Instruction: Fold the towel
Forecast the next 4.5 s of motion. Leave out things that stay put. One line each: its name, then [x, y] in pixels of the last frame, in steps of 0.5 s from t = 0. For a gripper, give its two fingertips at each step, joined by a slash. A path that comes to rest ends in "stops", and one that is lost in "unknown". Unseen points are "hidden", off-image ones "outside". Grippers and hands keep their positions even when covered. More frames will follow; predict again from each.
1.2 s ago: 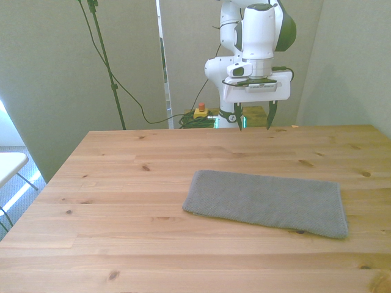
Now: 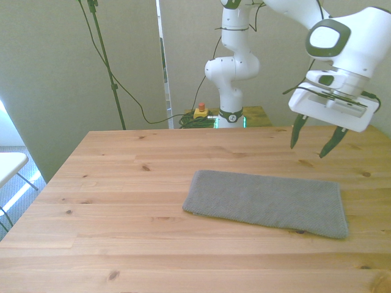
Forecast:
gray towel: [268, 201] [268, 201] [268, 201] [268, 201] [268, 201] [269, 199] [271, 195] [256, 188] [234, 185] [221, 186]
gripper: [297, 148]/[323, 157] [327, 174]/[354, 185] [326, 184]/[351, 198] [318, 185]/[344, 198] [319, 187]/[338, 197] [322, 187]/[332, 192] [324, 169]/[324, 169] [292, 148]/[292, 148] [235, 136]/[235, 136] [208, 141]/[208, 141]

